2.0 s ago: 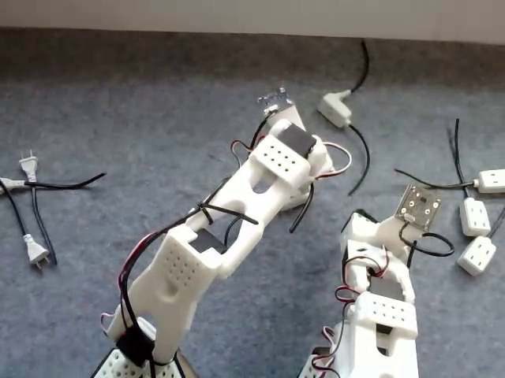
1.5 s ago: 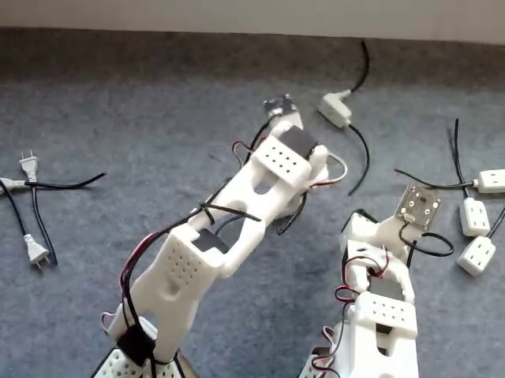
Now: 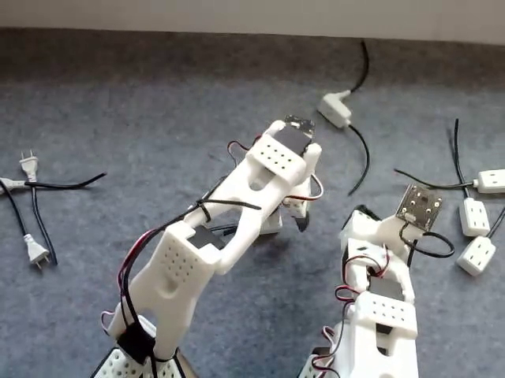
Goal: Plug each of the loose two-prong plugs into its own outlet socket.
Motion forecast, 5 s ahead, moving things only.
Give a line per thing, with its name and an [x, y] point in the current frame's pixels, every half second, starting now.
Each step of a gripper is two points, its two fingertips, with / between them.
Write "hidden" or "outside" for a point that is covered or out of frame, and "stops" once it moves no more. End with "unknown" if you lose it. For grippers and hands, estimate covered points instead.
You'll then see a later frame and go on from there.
white outlet socket with black cord: [263, 222] [263, 222] [263, 222] [263, 222] [263, 222] [254, 217] [249, 210] [245, 208] [229, 198] [237, 178] [244, 163]
left gripper: [302, 231]/[264, 219] [271, 132]/[227, 140] [181, 95]/[130, 118] [173, 144]/[125, 161] [184, 162]/[140, 179] [185, 168]/[142, 184] stops
right gripper: [359, 206]/[376, 220] [358, 206]/[376, 220] [338, 214]/[361, 221] [309, 224]/[326, 208] [298, 244]/[298, 209] [271, 246]/[267, 203] [264, 229]/[257, 195] [242, 219]/[257, 198] [222, 199]/[245, 191] [230, 178]/[251, 173] [236, 162]/[255, 158]

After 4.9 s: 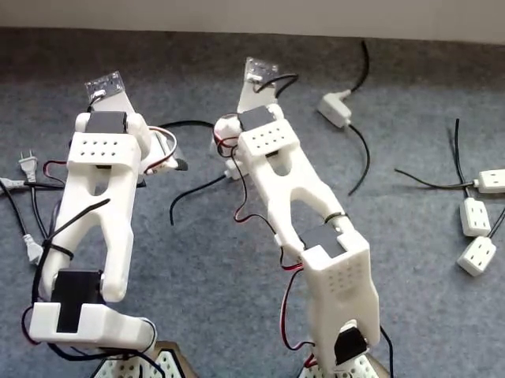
white outlet socket with black cord: [244, 163] [246, 164] [258, 161] hidden hidden hidden hidden [376, 108] stops
white two-prong plug with black cord: hidden hidden hidden [224, 120] [340, 61] [367, 68] [362, 85] [360, 95] stops
right gripper: [236, 161]/[255, 158] [238, 163]/[257, 161] [246, 159]/[267, 162] [243, 130]/[264, 128] [357, 79]/[379, 85] [383, 87]/[406, 95] [427, 114]/[454, 126] [462, 163]/[491, 181] [458, 198]/[490, 213] [452, 213]/[485, 224] [454, 214]/[483, 224]

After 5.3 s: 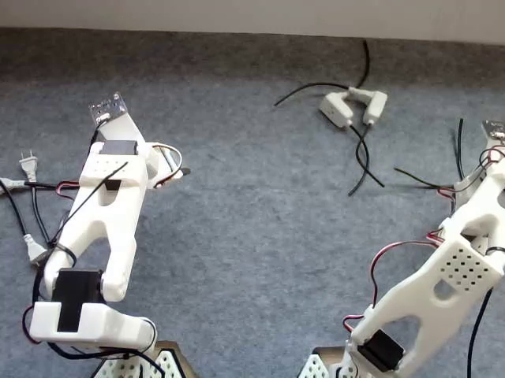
left gripper: [189, 172]/[151, 187] [189, 172]/[151, 187] [184, 171]/[145, 187] [181, 167]/[143, 186] [181, 165]/[143, 184] [181, 163]/[143, 183] [181, 163]/[143, 183] [181, 163]/[143, 183] [140, 131]/[104, 158] [83, 158]/[42, 181] [77, 215]/[31, 228]
right gripper: [455, 214]/[482, 224] [453, 214]/[477, 224] [411, 189]/[434, 198] [333, 173]/[357, 180] [282, 173]/[307, 182] [232, 173]/[256, 185] [217, 140]/[245, 148] [211, 99]/[245, 101] [296, 45]/[331, 63] [302, 48]/[336, 63] [303, 48]/[337, 63]

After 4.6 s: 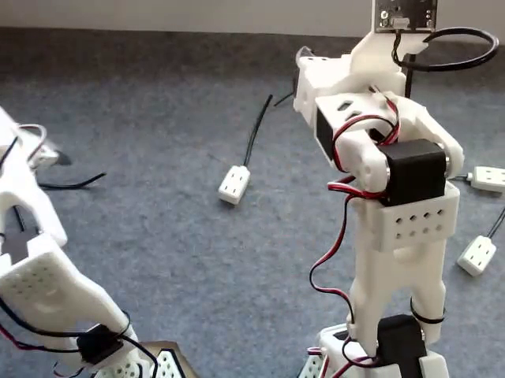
left gripper: [71, 163]/[30, 186] [79, 228]/[32, 239] [58, 222]/[16, 248] [52, 223]/[16, 251] [54, 223]/[16, 252] [52, 221]/[17, 251] [50, 226]/[20, 250] [50, 227]/[21, 249] [44, 230]/[23, 248] [39, 233]/[25, 246] [37, 235]/[24, 247]

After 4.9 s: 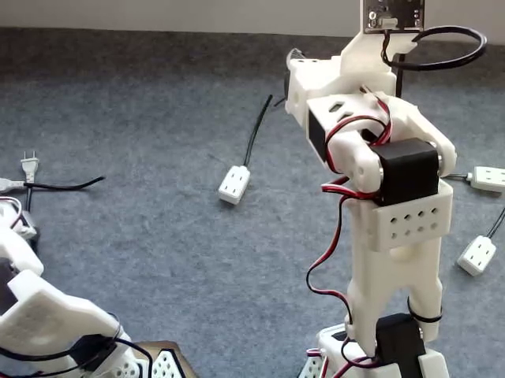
white two-prong plug with black cord: hidden hidden hidden hidden hidden hidden hidden [148, 141] [136, 141] [123, 138] [120, 138]
left gripper: [38, 234]/[25, 246] [33, 237]/[21, 249] [28, 240]/[17, 251] [26, 228]/[14, 239] [33, 186]/[20, 196] [72, 144]/[58, 154] [134, 122]/[122, 133] [155, 130]/[142, 143] [141, 130]/[137, 146] [125, 127]/[130, 144] [120, 125]/[129, 143]
right gripper: [294, 50]/[328, 65] [294, 50]/[328, 65] [294, 50]/[328, 65] [290, 51]/[324, 65] [294, 51]/[328, 65] [307, 48]/[340, 63] [316, 47]/[348, 62] [295, 51]/[328, 65] [265, 83]/[297, 88] [220, 140]/[250, 131] [174, 187]/[202, 169]

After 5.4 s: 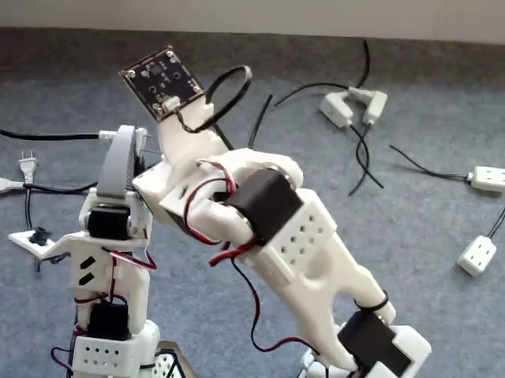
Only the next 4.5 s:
white two-prong plug with black cord: [126, 138] [129, 139] [131, 137] [142, 136] [154, 137] [133, 135] [147, 137] [163, 140] [175, 142] [181, 143]
left gripper: [128, 126]/[133, 144] [130, 128]/[135, 146] [132, 128]/[139, 144] [142, 129]/[150, 145] [154, 131]/[160, 146] [131, 128]/[139, 143] [145, 130]/[151, 146] [163, 135]/[168, 150] [177, 139]/[180, 153] [185, 141]/[186, 155]
right gripper: [155, 183]/[184, 165] [158, 163]/[187, 147] [169, 141]/[199, 128] [184, 123]/[214, 112] [193, 115]/[223, 103] [185, 131]/[215, 119] [170, 153]/[197, 134] [184, 157]/[210, 136] [197, 156]/[223, 134] [207, 152]/[233, 130]

